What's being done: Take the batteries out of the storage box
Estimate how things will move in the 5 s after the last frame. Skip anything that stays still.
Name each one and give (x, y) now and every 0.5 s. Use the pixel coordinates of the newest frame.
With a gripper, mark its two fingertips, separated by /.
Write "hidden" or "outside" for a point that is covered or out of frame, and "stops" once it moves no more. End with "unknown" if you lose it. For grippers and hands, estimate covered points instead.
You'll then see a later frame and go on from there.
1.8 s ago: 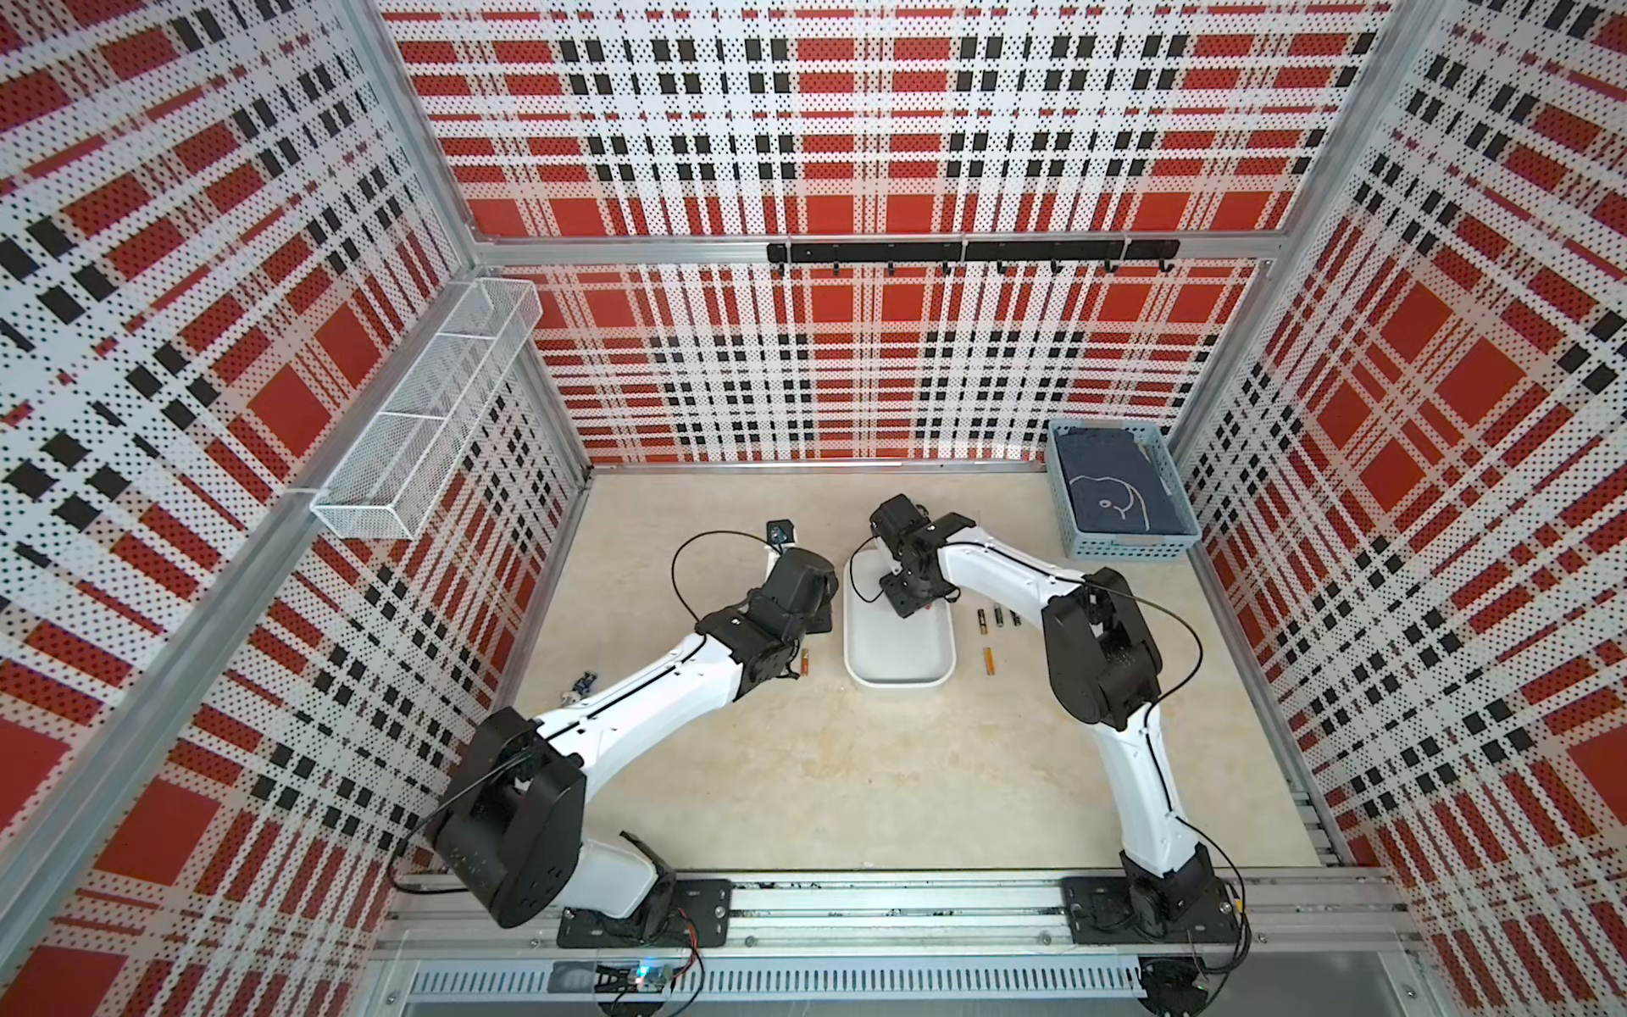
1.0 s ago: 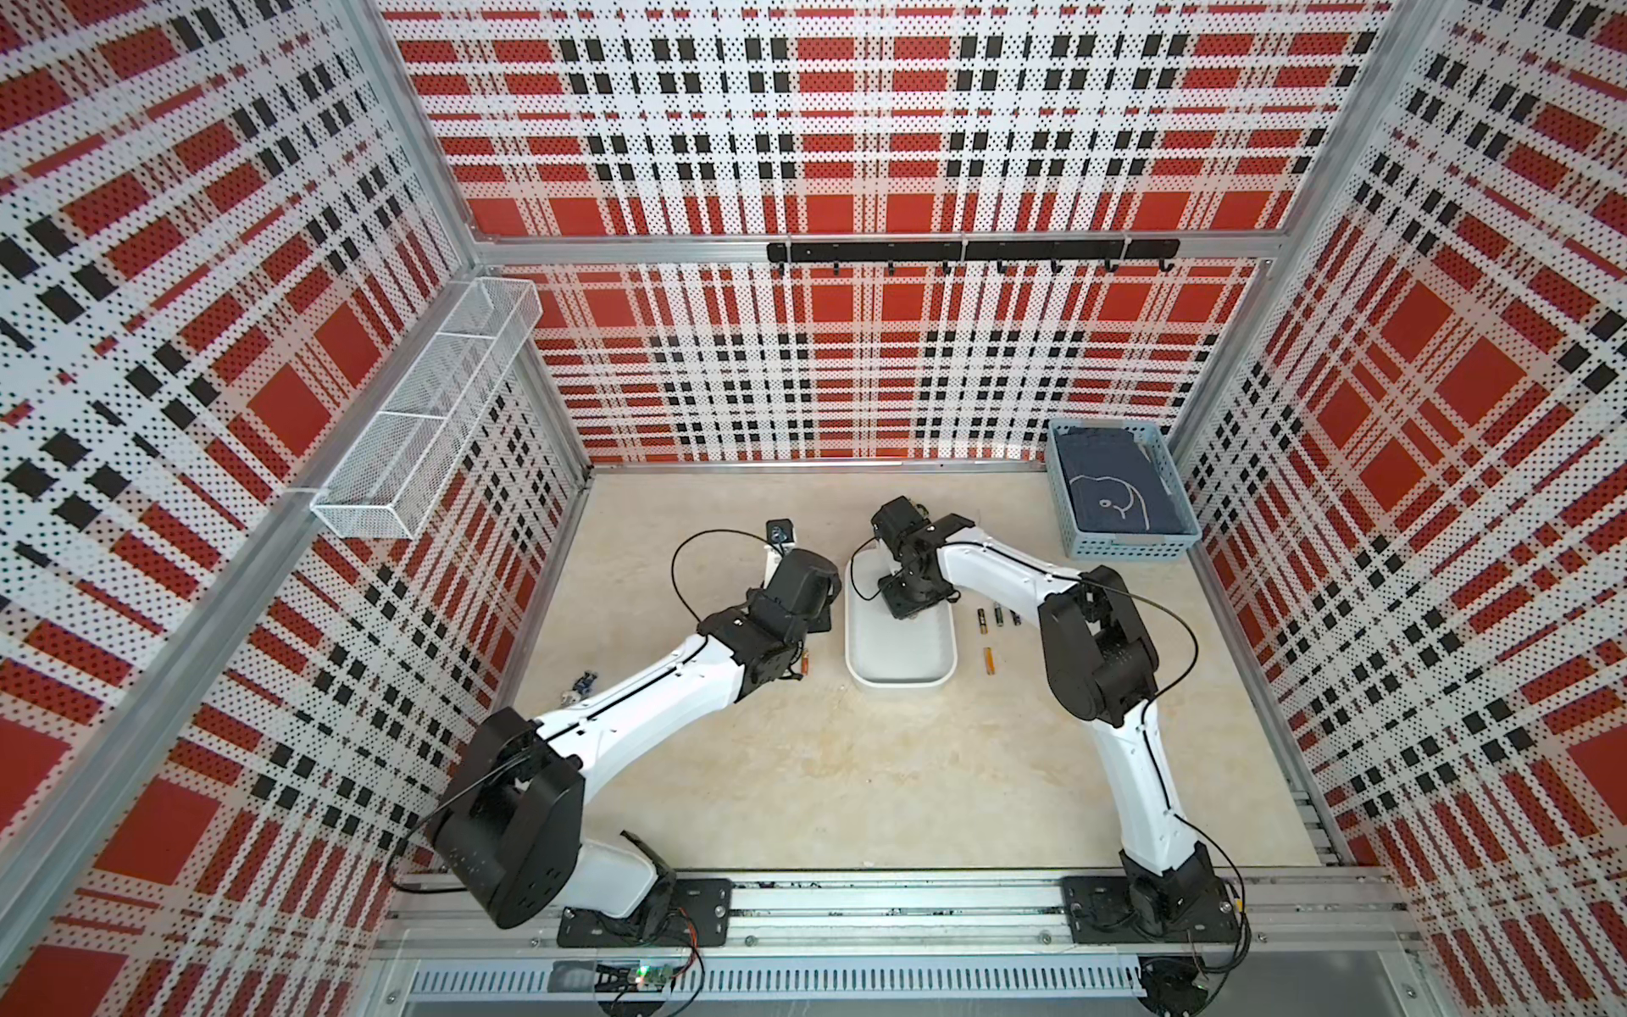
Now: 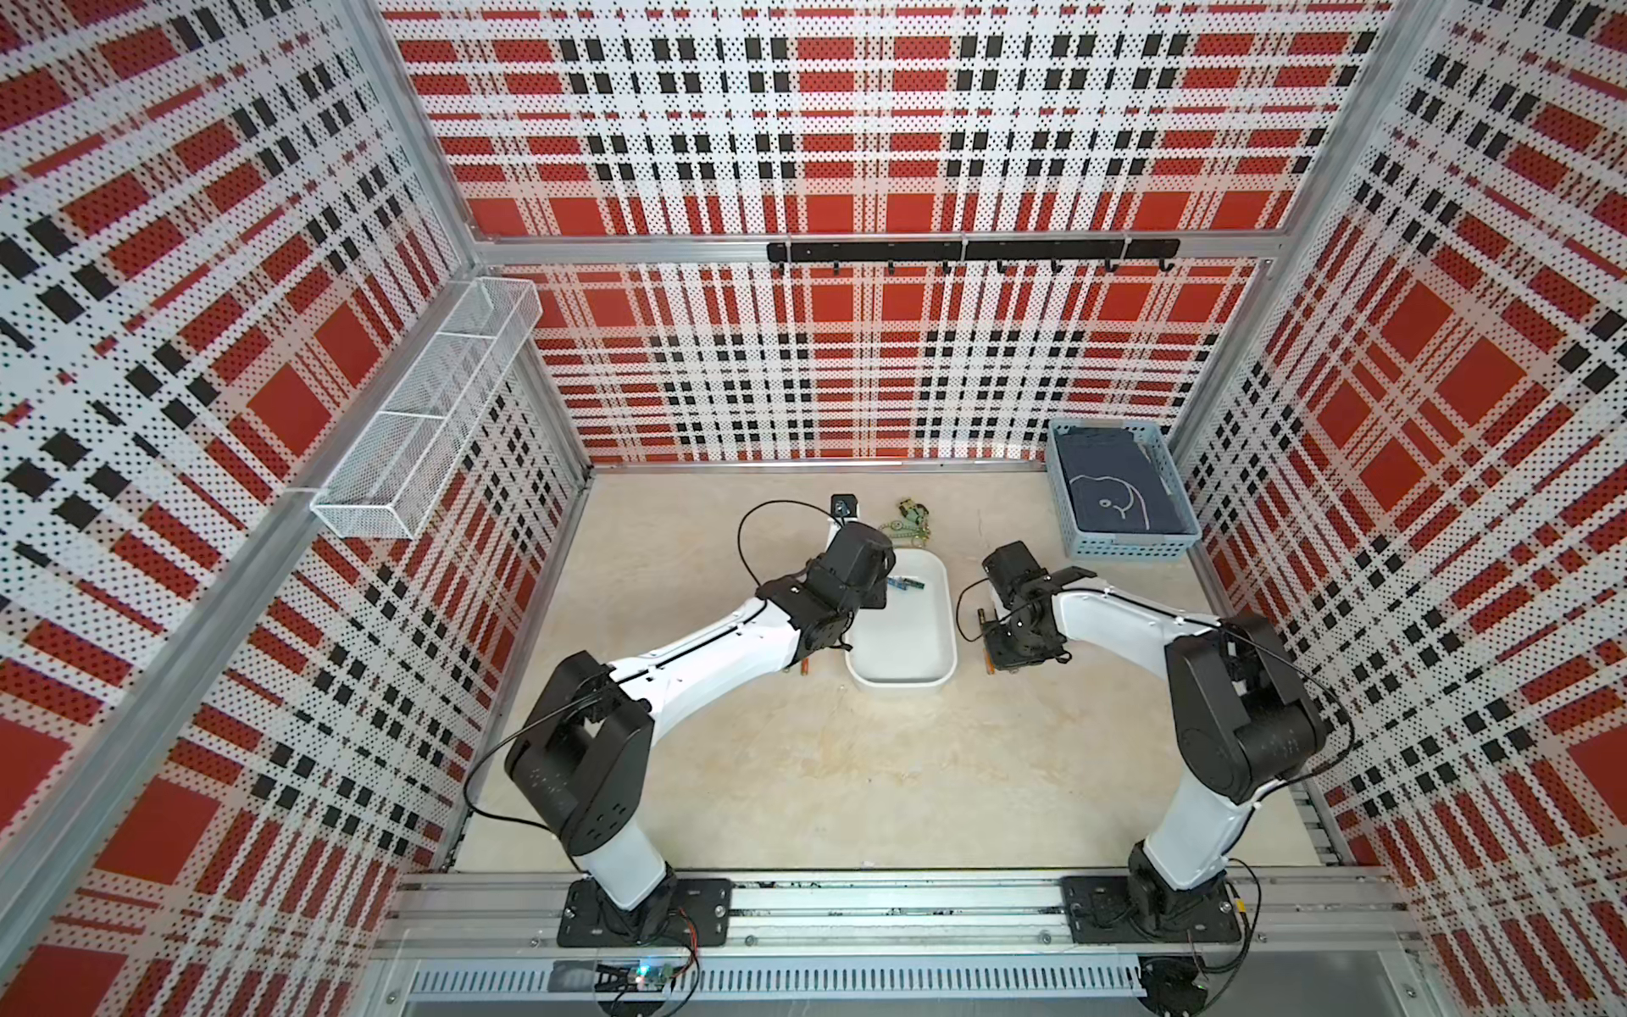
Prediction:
robot's left gripper: (846, 565)/(871, 566) (828, 564)/(853, 565) (828, 556)/(855, 562) (894, 530)/(918, 534) (898, 572)/(929, 566) (883, 578)/(915, 566) (879, 579)/(907, 570) (883, 579)/(887, 578) (888, 581)/(891, 580) (907, 565)/(923, 565) (900, 568)/(922, 579)
robot's right gripper: (1006, 657)/(1014, 656) (1003, 652)/(1012, 651) (1001, 654)/(1017, 652) (1010, 606)/(1039, 605) (1022, 638)/(1060, 633) (1033, 655)/(1070, 648) stops

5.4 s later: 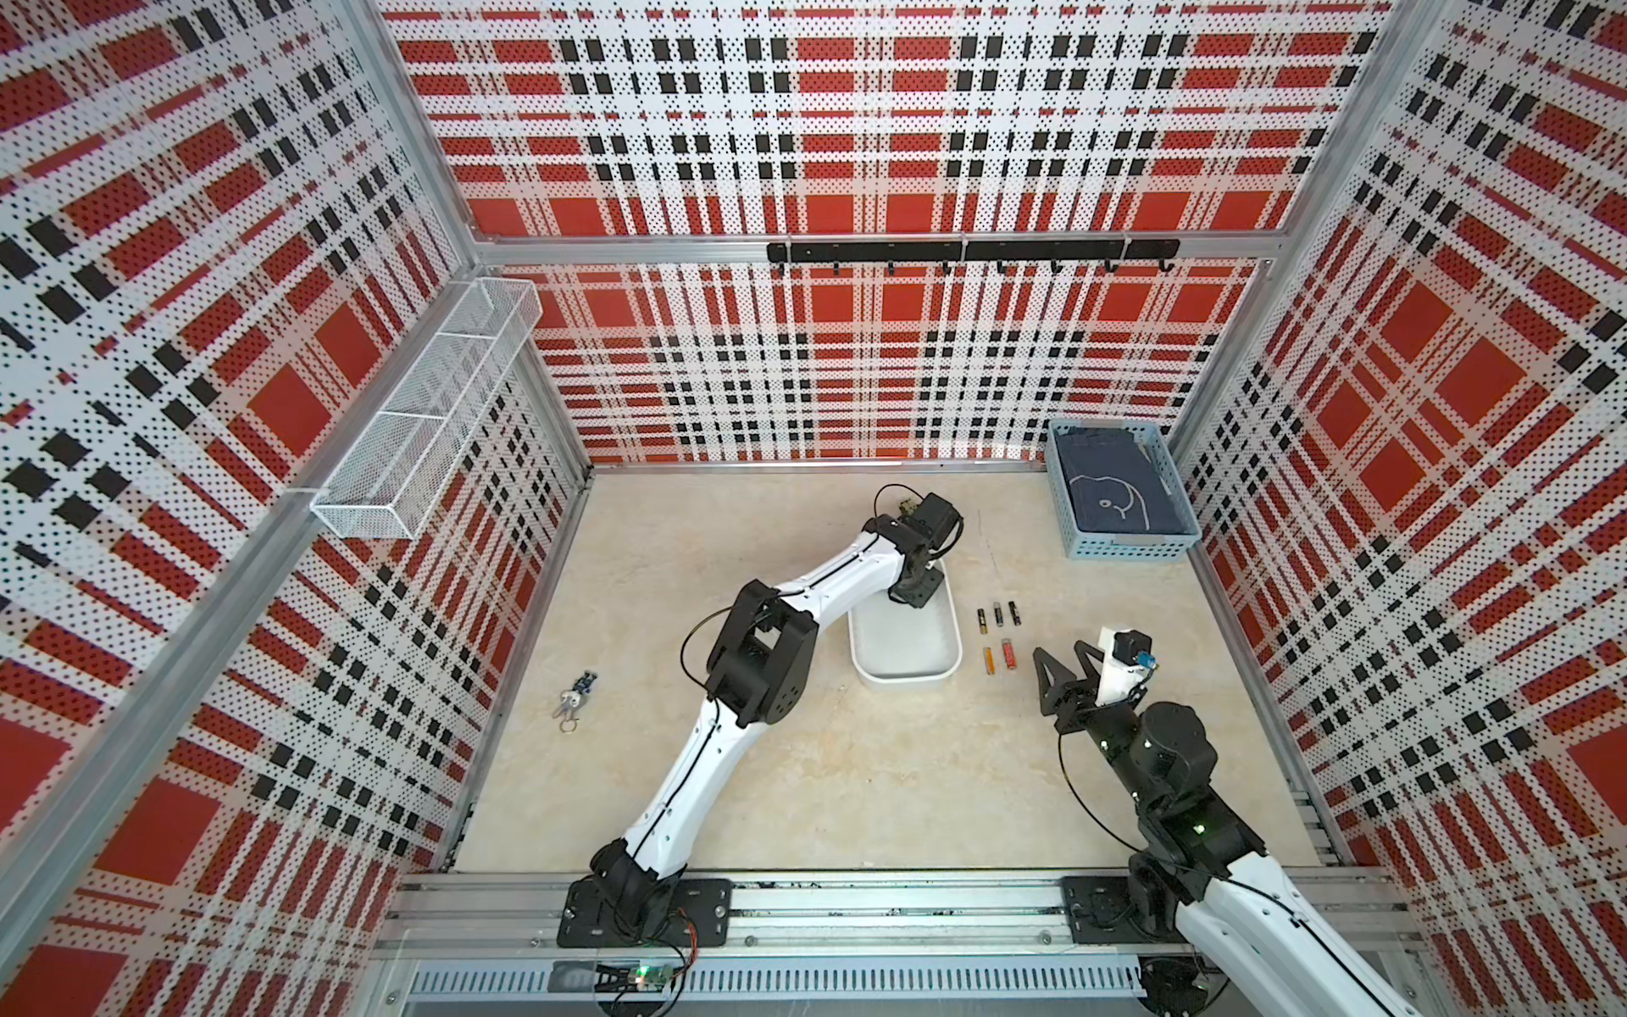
robot's left gripper: (900, 579)/(919, 592) (905, 585)/(912, 591) (900, 587)/(904, 589) (859, 559)/(864, 560) (765, 644)/(770, 644) (760, 659)/(765, 659) (760, 658)/(773, 658) (765, 643)/(779, 643) (764, 626)/(779, 626) (775, 613)/(790, 613) (778, 607)/(793, 607)
robot's right gripper: (1034, 653)/(1074, 646) (1034, 652)/(1073, 646) (1032, 654)/(1071, 647) (986, 605)/(1025, 595) (898, 569)/(931, 557) (906, 574)/(935, 563) (909, 585)/(936, 574) (908, 576)/(934, 568) (904, 585)/(921, 581) (897, 588)/(913, 585) (896, 599)/(914, 595)

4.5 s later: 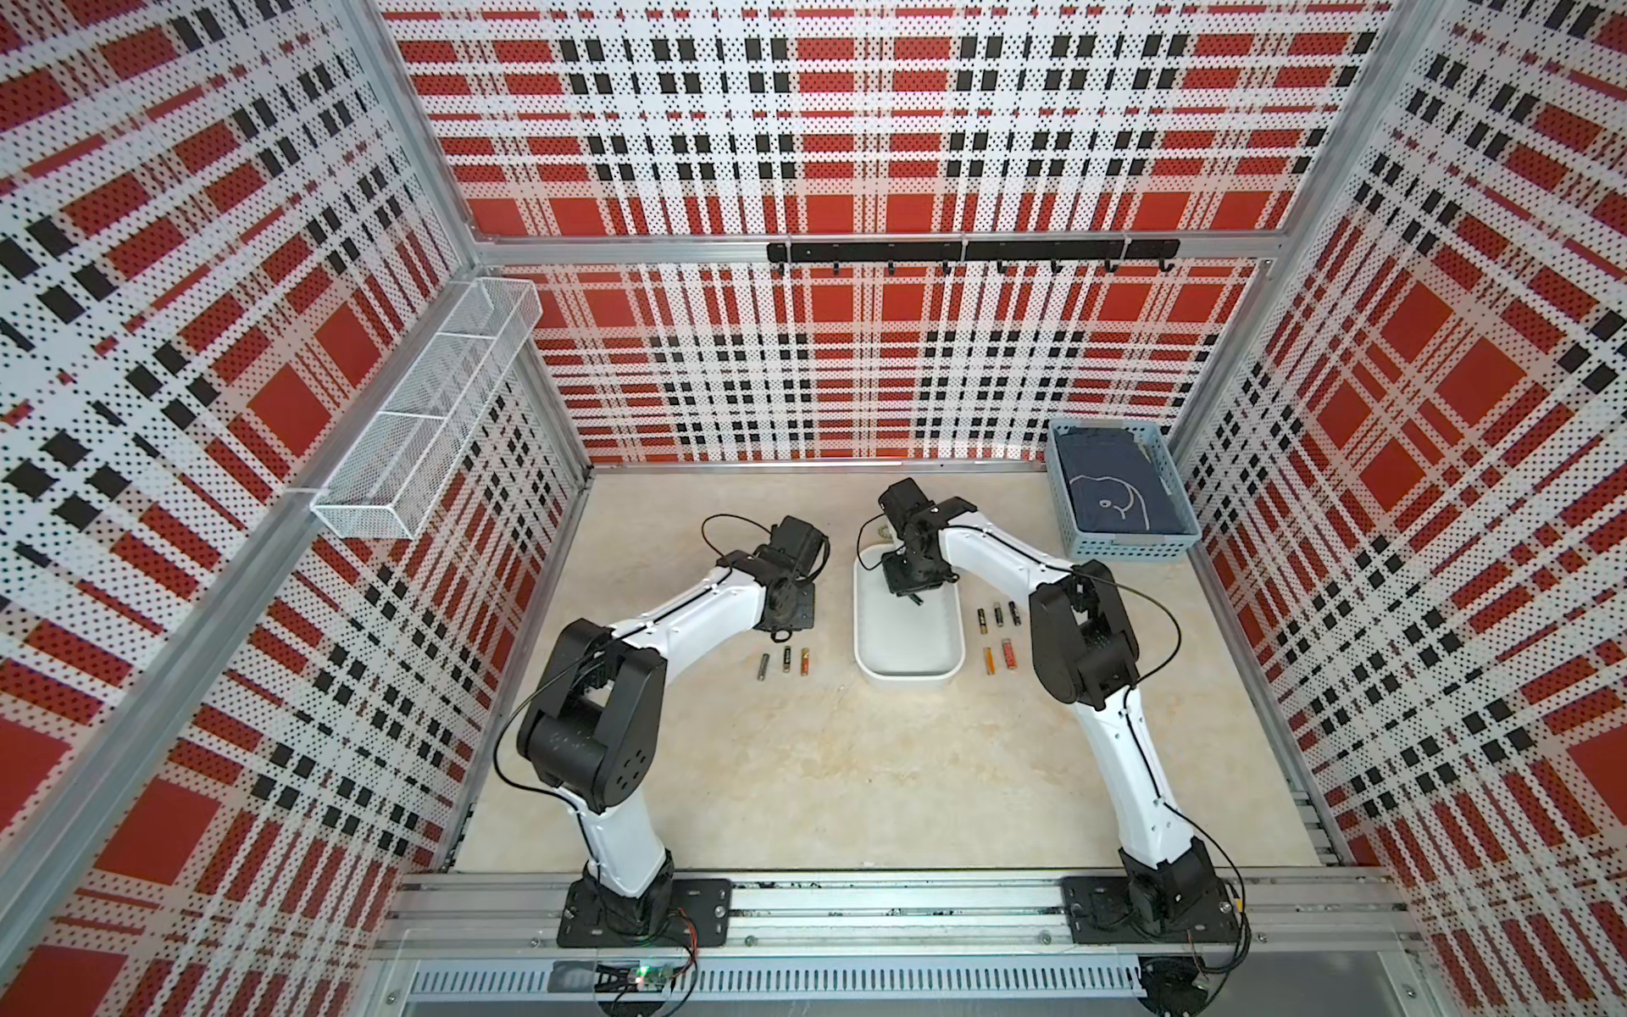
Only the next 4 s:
dark battery: (915, 595) hidden hidden hidden hidden hidden (1030, 653) stops
robot's left gripper: (775, 613)/(790, 613) (778, 607)/(793, 607) (780, 579)/(818, 578) (869, 556)/(907, 565) (973, 593)/(1013, 621) (880, 585)/(925, 604) (594, 618)/(652, 583) (600, 648)/(657, 623) (610, 595)/(673, 578)
robot's right gripper: (897, 588)/(913, 585) (896, 599)/(914, 595) (901, 598)/(907, 597) (941, 555)/(948, 555) (1047, 651)/(1053, 651) (1025, 649)/(1033, 649) (1025, 602)/(1063, 604) (1070, 619)/(1126, 623) (1067, 598)/(1128, 602)

